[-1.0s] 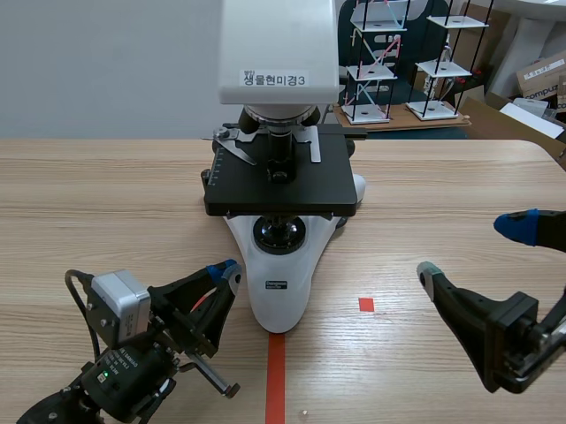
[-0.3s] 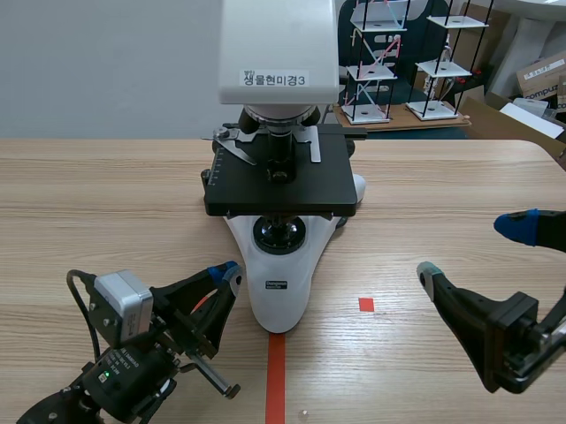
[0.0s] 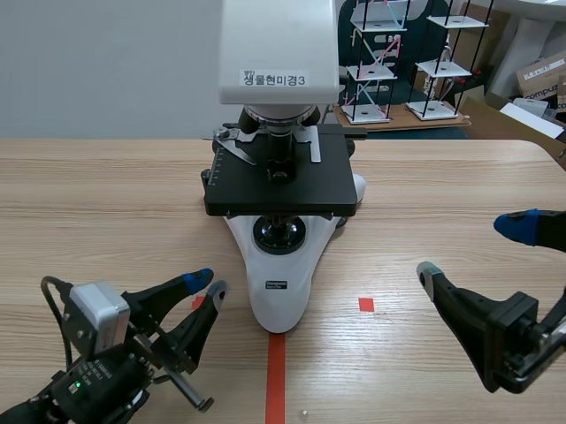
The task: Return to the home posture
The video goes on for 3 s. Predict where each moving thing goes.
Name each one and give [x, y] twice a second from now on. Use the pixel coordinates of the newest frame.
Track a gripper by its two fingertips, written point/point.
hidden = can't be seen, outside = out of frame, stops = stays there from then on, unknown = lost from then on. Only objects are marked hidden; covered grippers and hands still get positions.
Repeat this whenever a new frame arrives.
robot's left gripper: [208, 275]/[216, 280] [134, 292]/[170, 316] [96, 251]/[168, 303] [55, 216]/[140, 273] [55, 210]/[141, 267] stops

